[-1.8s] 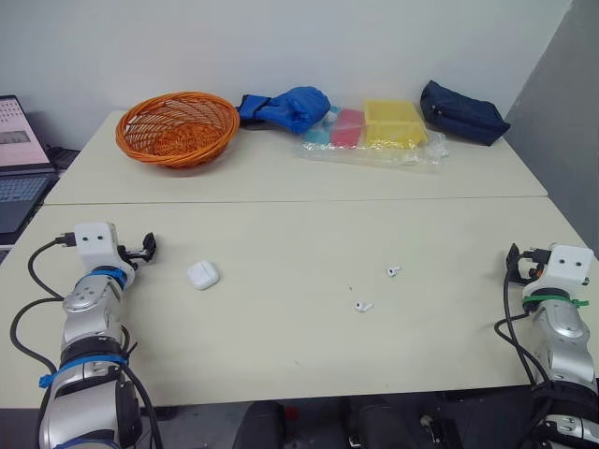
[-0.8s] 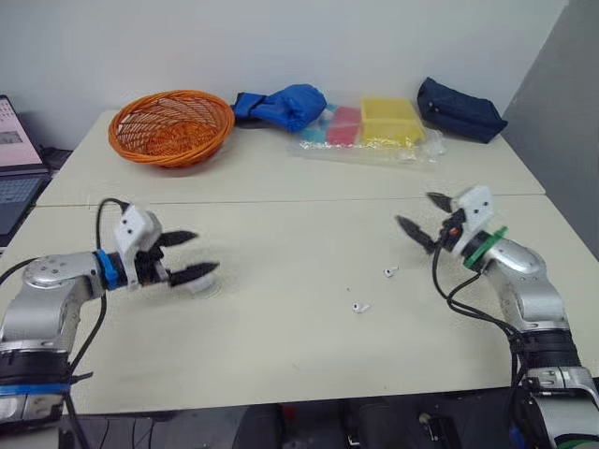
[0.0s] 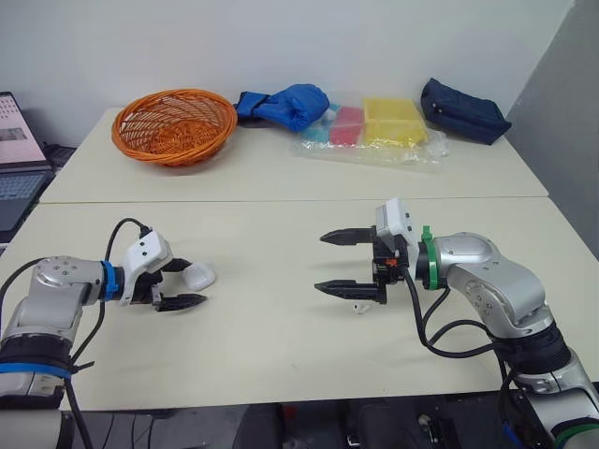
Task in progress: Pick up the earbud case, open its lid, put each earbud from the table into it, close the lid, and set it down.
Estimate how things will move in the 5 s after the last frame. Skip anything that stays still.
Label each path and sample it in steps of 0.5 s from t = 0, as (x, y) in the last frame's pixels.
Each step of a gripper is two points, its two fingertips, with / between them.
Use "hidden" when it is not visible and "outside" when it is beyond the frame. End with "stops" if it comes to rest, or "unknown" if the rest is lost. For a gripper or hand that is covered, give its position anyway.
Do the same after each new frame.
white earbud case: (202, 275) (204, 274) (277, 233) (323, 207) (327, 202) (328, 202) (329, 208) (329, 214) (322, 221) stops
left gripper: (193, 265)/(208, 298) (197, 263)/(211, 288) (275, 218)/(277, 249) (325, 189)/(318, 224) (329, 184)/(322, 219) (327, 183)/(321, 220) (322, 188)/(315, 229) (317, 192)/(309, 238) (319, 201)/(311, 241) (322, 208)/(315, 237) (322, 211)/(315, 232)
right gripper: (314, 285)/(319, 239) (317, 283)/(324, 237) (317, 247)/(331, 219) (314, 223)/(335, 207) (313, 218)/(334, 204) (316, 216)/(334, 203) (319, 221)/(335, 207) (322, 225)/(335, 210) (317, 231)/(329, 215) stops

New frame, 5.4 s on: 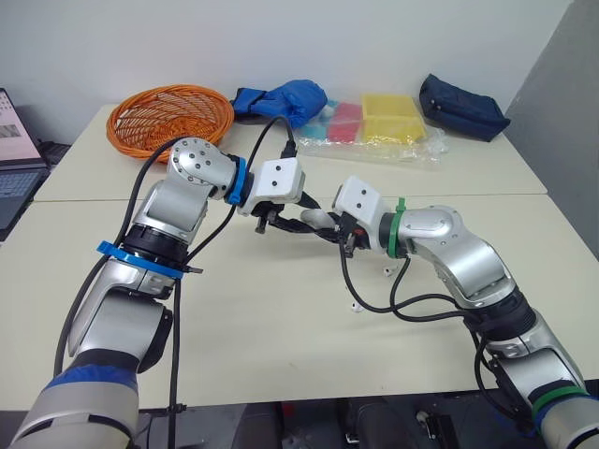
white earbud case: (318, 220) (315, 218) (312, 215) (309, 213) (312, 200) (315, 187) (312, 184) (284, 223) (285, 219) (286, 218) (290, 221)
white earbud: (362, 306) (362, 306) (362, 306) (362, 306) (362, 306) (362, 306) (362, 306) (362, 306) (362, 305) (360, 303) (437, 311)
left gripper: (322, 210)/(315, 230) (318, 210)/(314, 226) (313, 211)/(314, 222) (309, 212)/(313, 218) (309, 201)/(318, 206) (310, 189)/(323, 195) (304, 187)/(322, 193) (276, 226)/(292, 233) (277, 223)/(294, 229) (279, 222)/(296, 228) (282, 224)/(299, 231)
right gripper: (314, 231)/(327, 214) (319, 224)/(334, 202) (323, 217)/(341, 189) (327, 210)/(348, 177) (349, 210)/(369, 180) (371, 210)/(390, 183) (381, 228)/(397, 201) (344, 318)/(349, 279) (352, 319)/(354, 291) (351, 309)/(352, 298) (427, 317)/(429, 307)

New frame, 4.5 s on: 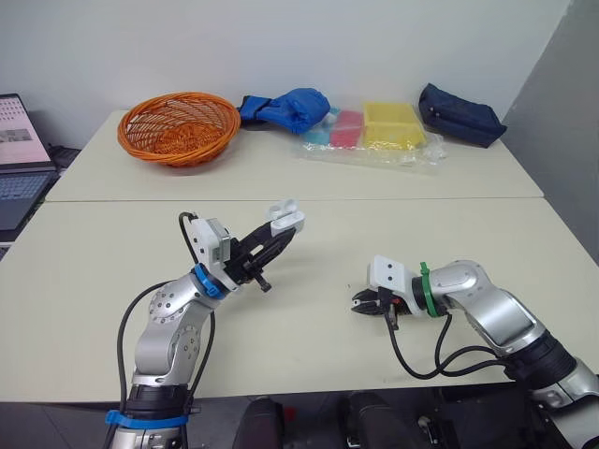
white earbud case: (286, 218) (290, 221) (290, 227) (291, 233) (294, 238) (295, 241) (296, 244) (296, 243) (295, 242) (293, 241) (303, 228)
white earbud: (360, 303) (437, 311) (501, 321) (530, 329) (537, 333) (540, 336) (544, 338) (543, 338) (542, 337) (542, 337) (437, 219)
left gripper: (279, 222)/(296, 228) (282, 224)/(299, 231) (282, 230)/(299, 236) (284, 236)/(301, 242) (286, 240)/(303, 247) (288, 243)/(305, 250) (289, 246)/(307, 253) (288, 246)/(306, 253) (287, 245)/(304, 252) (285, 244)/(303, 251) (295, 231)/(313, 238)
right gripper: (351, 309)/(352, 298) (427, 317)/(429, 307) (492, 327)/(493, 317) (522, 337)/(521, 326) (529, 342)/(527, 327) (535, 345)/(529, 325) (540, 348)/(532, 323) (539, 354)/(530, 327) (538, 350)/(531, 330) (537, 343)/(533, 331) (432, 224)/(434, 216)

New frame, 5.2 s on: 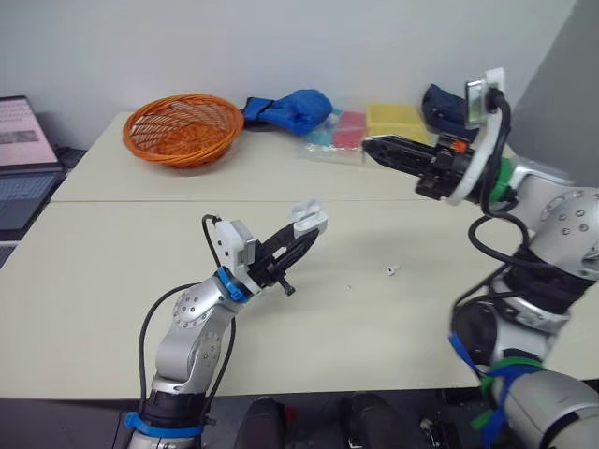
white earbud case: (310, 219) (313, 197) (315, 185) (318, 185) (319, 186) (319, 188) (318, 190) (320, 190) (321, 190) (324, 181) (320, 184)
white earbud: (368, 141) (343, 122) (305, 177) (307, 177) (309, 181) (311, 186) (313, 191) (315, 191) stops
left gripper: (301, 222)/(319, 229) (304, 200)/(323, 205) (307, 189)/(326, 196) (311, 190)/(330, 197) (312, 191)/(331, 198) (311, 192)/(330, 199) (311, 194)/(330, 199) (312, 194)/(331, 199) (313, 194)/(332, 198) (316, 186)/(335, 192) (313, 189)/(331, 195)
right gripper: (361, 145)/(367, 138) (338, 121)/(344, 118) (297, 178)/(305, 173) (299, 177)/(308, 172) (301, 179)/(311, 174) (304, 182)/(314, 178) (309, 186)/(320, 181) (322, 188)/(336, 178) (336, 189)/(353, 175) (395, 271)/(402, 242) (401, 287)/(398, 257)

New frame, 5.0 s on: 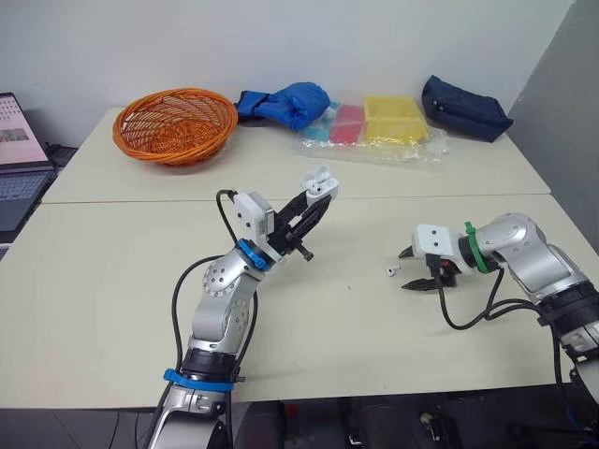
white earbud case: (320, 184) (306, 189) (307, 192) (309, 193) (309, 194) (307, 195) (305, 197) (305, 202) (307, 206) stops
white earbud: (316, 187) (302, 192) (304, 194) (306, 195) (306, 196) (304, 198) (302, 200) (301, 204) (303, 208) stops
white earbud: (392, 271) (392, 271) (392, 271) (392, 271) (414, 277) (450, 286) (487, 295) (521, 310) (543, 322) stops
left gripper: (313, 189)/(331, 195) (299, 194)/(317, 199) (299, 196)/(318, 201) (301, 197)/(320, 202) (301, 198)/(320, 203) (299, 200)/(318, 204) (297, 201)/(316, 206) (297, 206)/(316, 211) (298, 210)/(318, 215) stops
right gripper: (401, 287)/(398, 257) (415, 278)/(405, 247) (397, 282)/(389, 253) (390, 287)/(383, 259) (411, 292)/(407, 268) (446, 297)/(445, 279) (481, 302)/(483, 291) (516, 317)/(517, 306) (538, 329)/(536, 314) (539, 332)/(534, 310) (539, 340)/(534, 308)

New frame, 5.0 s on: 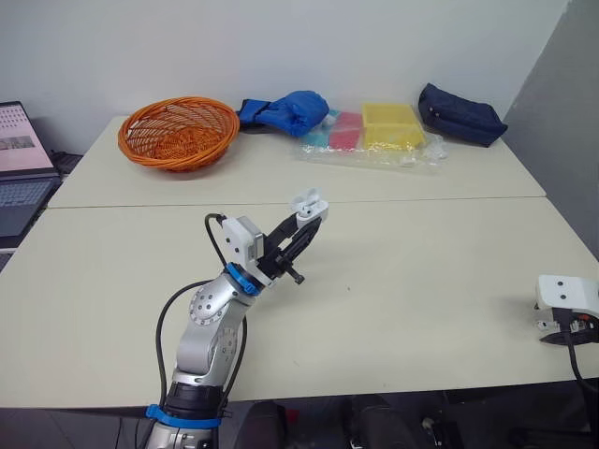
white earbud case: (311, 208) (311, 207) (311, 207) (311, 207) (311, 208) (310, 208) (309, 209) (312, 204) (323, 193) (331, 187) (332, 188)
white earbud: (307, 210) (307, 210) (307, 210) (307, 210) (307, 210) (306, 211) (305, 212) (308, 207) (319, 195) (327, 190) (328, 190)
white earbud: (547, 325) (547, 325) (548, 326) (549, 327) (550, 328) (549, 328) (547, 328) (492, 280) (388, 188) (351, 163) (346, 170)
left gripper: (302, 211)/(322, 217) (302, 210)/(322, 216) (302, 211)/(322, 217) (302, 212)/(322, 217) (302, 212)/(322, 218) (301, 213)/(321, 218) (300, 213)/(320, 218) (303, 208)/(323, 213) (314, 196)/(332, 202) (322, 191)/(340, 197) (323, 191)/(342, 198)
right gripper: (539, 340)/(534, 308) (537, 335)/(534, 323) (543, 337)/(536, 320) (548, 339)/(538, 317) (554, 341)/(540, 314) (551, 339)/(539, 318) (548, 336)/(539, 321) (489, 286)/(486, 275) (379, 193)/(386, 182) (342, 166)/(351, 157) (338, 171)/(347, 163)

